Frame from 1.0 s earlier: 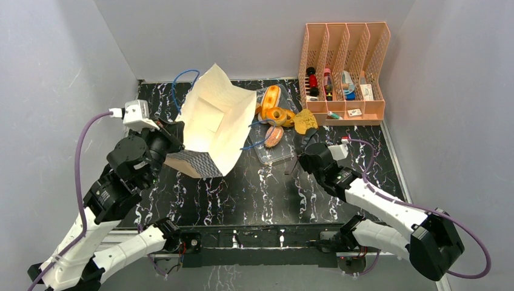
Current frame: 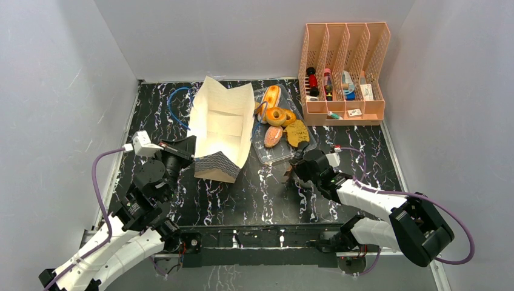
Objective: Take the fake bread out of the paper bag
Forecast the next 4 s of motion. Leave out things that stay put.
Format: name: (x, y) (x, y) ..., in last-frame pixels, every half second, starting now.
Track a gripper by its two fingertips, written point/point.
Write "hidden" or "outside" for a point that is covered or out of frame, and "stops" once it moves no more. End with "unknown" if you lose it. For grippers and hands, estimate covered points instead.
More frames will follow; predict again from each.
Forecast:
paper bag with blue handles: (220, 130) (220, 132) (216, 137) (213, 143) stops
robot's left gripper: (194, 136)/(194, 136) (193, 138)/(193, 138) (191, 142)/(191, 142) (189, 148)/(192, 143) (180, 153)/(190, 140) (161, 148)/(174, 135) (107, 119)/(131, 99) (99, 90)/(130, 70) (114, 72)/(140, 60)
robot's right gripper: (291, 162)/(291, 163) (289, 161)/(291, 167) (291, 163)/(294, 167) (288, 173)/(291, 178) (285, 176)/(289, 181) (281, 179)/(287, 183) (264, 156)/(275, 158) (285, 126)/(299, 130) (285, 122)/(299, 126)

